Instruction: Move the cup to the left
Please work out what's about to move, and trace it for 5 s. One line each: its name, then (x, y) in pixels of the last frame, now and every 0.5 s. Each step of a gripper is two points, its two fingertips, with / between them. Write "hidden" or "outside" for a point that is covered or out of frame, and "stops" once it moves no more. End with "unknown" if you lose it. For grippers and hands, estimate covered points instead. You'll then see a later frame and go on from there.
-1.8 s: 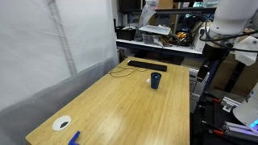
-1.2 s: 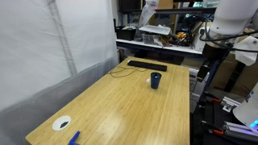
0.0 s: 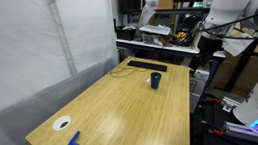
gripper: (200, 65)/(191, 73) (194, 60)/(182, 64) (194, 60)/(181, 64) (189, 58)/(177, 60) (180, 55)/(170, 58) (176, 54)/(167, 57) (176, 54)/(168, 57) (176, 56)/(167, 59) (171, 57)/(163, 60) (167, 62)/(159, 65) (165, 65)/(157, 68)

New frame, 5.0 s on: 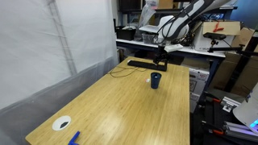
dark blue cup: (156, 80) (156, 80) (156, 80) (156, 80) (156, 80) (155, 81) (153, 83) (151, 86) (150, 89) (150, 94) (149, 100)
gripper: (165, 65)/(157, 68) (165, 68)/(157, 71) (164, 71)/(156, 73) (164, 73)/(156, 75) (164, 75)/(159, 77) (161, 76)/(161, 76) (158, 74)/(157, 74) (153, 76)/(153, 76) (153, 84)/(153, 85) (151, 87)/(151, 87) (145, 88)/(145, 89)

